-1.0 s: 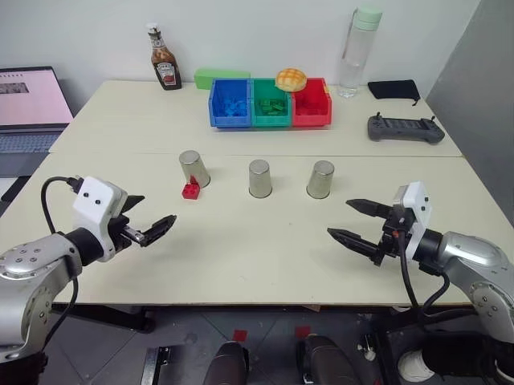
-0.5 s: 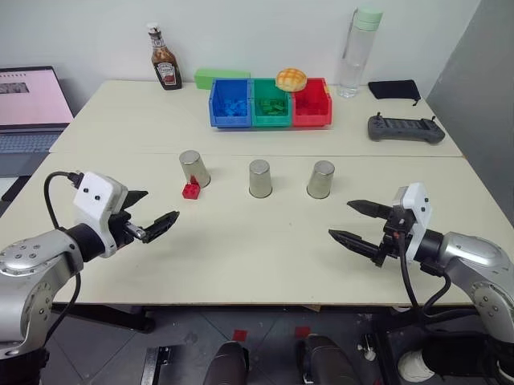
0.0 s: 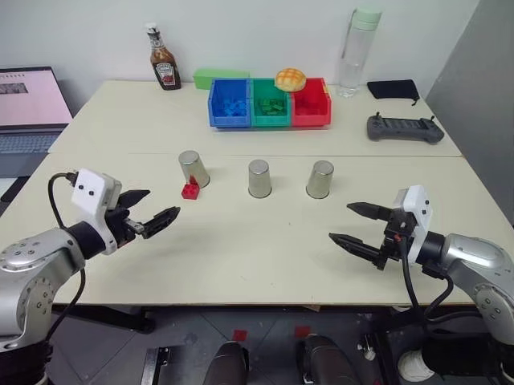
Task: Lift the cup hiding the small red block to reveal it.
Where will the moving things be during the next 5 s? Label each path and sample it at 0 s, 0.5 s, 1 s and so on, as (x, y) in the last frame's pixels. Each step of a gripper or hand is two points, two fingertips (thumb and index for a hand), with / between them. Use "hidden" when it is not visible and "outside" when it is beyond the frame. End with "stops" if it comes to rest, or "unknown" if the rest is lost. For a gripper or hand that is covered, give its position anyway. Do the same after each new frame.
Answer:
steel cup: (194, 169) (194, 169) (194, 169) (192, 167) (183, 161) (190, 181) (218, 165) (255, 177) stops
steel cup: (259, 179) (259, 179) (259, 179) (259, 179) (259, 179) (252, 183) (212, 201) (182, 176) stops
left gripper: (151, 191)/(181, 208) (149, 194)/(180, 212) (149, 196)/(179, 215) (149, 197)/(179, 216) (150, 197)/(179, 216) (150, 196)/(180, 216) (152, 195)/(181, 215) (153, 195)/(181, 216) (159, 195)/(186, 218) (173, 196)/(197, 221) (186, 207)/(205, 234)
right gripper: (346, 205)/(328, 234) (342, 200)/(325, 229) (340, 195)/(322, 223) (338, 194)/(320, 221) (338, 197)/(320, 224) (337, 197)/(320, 225) (338, 197)/(320, 225) (339, 198)/(320, 226) (320, 188)/(300, 214) (281, 167)/(258, 187) (261, 159)/(243, 173)
hand on the left: outside outside outside (284, 107)/(270, 98) (189, 163)/(167, 151) (198, 184)/(172, 174) (229, 164)/(202, 160) (273, 178)/(224, 168) outside outside outside
hand on the right: outside outside outside outside outside (358, 106)/(377, 128) (202, 185)/(191, 201) (178, 153)/(144, 169) (419, 85)/(406, 75) outside outside

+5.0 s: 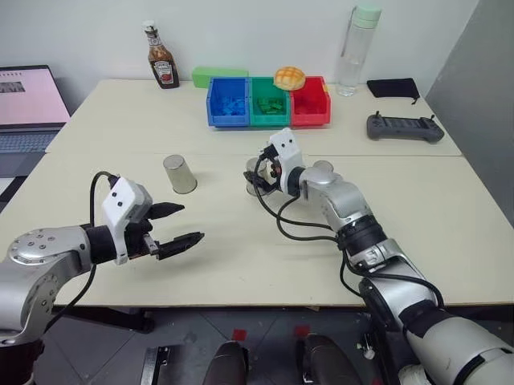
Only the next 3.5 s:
steel cup: (258, 177) (256, 176) (258, 170) (268, 154) (281, 175) (285, 179) stops
left gripper: (186, 207)/(205, 234) (186, 209)/(206, 235) (185, 207)/(205, 233) (186, 205)/(206, 231) (190, 203)/(210, 230) (191, 201)/(210, 227) (184, 199)/(205, 224) (170, 201)/(192, 226)
right gripper: (261, 159)/(243, 173) (259, 160)/(242, 172) (261, 157)/(244, 165) (273, 139)/(255, 150) (284, 161)/(267, 172) (292, 150)/(266, 168) (296, 125)/(268, 148) (312, 201)/(294, 228)

